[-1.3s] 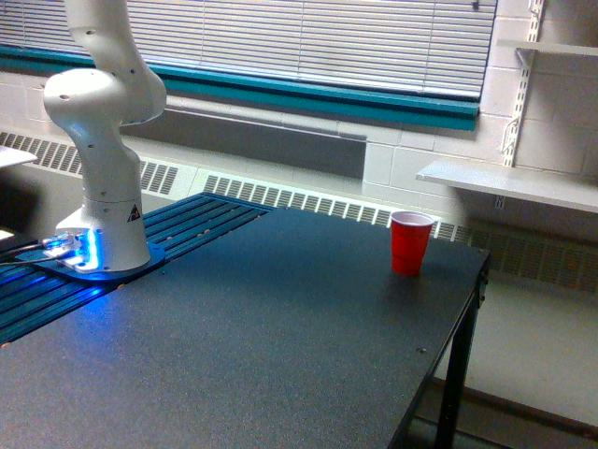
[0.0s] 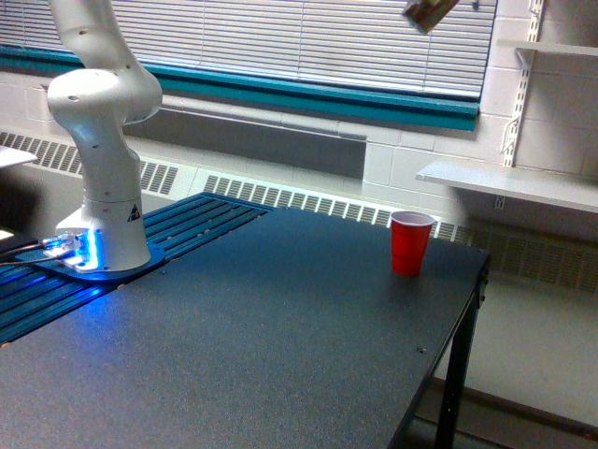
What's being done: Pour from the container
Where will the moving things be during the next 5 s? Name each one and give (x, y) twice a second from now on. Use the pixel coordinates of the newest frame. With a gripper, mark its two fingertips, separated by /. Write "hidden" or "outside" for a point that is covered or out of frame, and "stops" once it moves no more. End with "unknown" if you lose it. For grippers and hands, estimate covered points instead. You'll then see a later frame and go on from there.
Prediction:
clear plastic cup: (435, 4) (407, 63) (401, 122) (396, 138) (390, 155) (385, 171) (386, 181) (379, 190) (375, 193) (378, 194) (386, 195)
brown food pieces: (431, 13) (397, 80) (391, 138) (385, 153) (380, 168) (375, 183) (377, 194) (368, 201) (363, 204) (367, 204) (375, 206)
gripper: outside (404, 72)/(403, 72) (396, 131)/(395, 131) (397, 143)/(395, 143) (387, 157)/(386, 157) (380, 177)/(379, 176) (383, 188)/(381, 188) (374, 195)/(373, 194) (369, 198)/(368, 197) (374, 198)/(372, 198) (380, 200)/(379, 200)

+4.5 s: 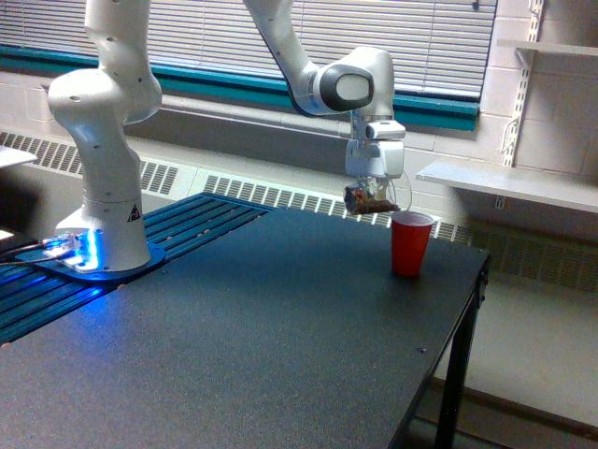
clear plastic cup: (378, 194) (386, 195) (385, 194) (385, 193) (384, 193) (386, 192) (388, 192) (391, 190) stops
brown food pieces: (367, 204) (375, 206) (374, 205) (374, 204) (373, 202) (377, 203) (381, 205) (388, 204) (395, 206) hidden hidden
gripper: (374, 198)/(372, 198) (380, 200)/(379, 200) (380, 200)/(379, 199) (380, 198)/(378, 198) (379, 197)/(377, 197) (381, 198)/(379, 198) (385, 196)/(383, 196) (387, 194)/(385, 194) (387, 192)/(385, 192) (383, 192)/(380, 192) (384, 186)/(381, 186)

